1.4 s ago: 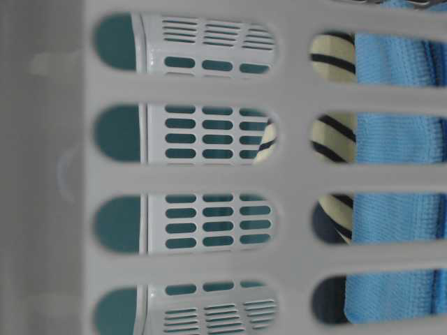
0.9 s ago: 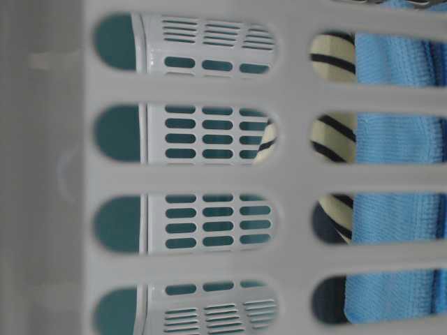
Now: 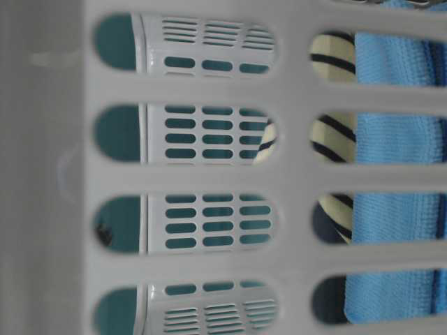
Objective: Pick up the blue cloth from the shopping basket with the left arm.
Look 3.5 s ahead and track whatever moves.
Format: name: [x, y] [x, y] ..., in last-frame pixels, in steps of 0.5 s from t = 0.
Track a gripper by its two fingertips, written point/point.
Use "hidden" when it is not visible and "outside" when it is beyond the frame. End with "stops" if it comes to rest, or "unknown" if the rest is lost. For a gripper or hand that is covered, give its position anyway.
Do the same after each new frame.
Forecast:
blue cloth: [404, 165] [404, 165] [405, 165] [409, 174] [346, 177] hidden hidden hidden
robot gripper: [87, 192]/[110, 241] [258, 181]/[280, 210] [406, 172]/[421, 191] [434, 181]/[445, 199] [338, 178]/[349, 189] outside outside outside

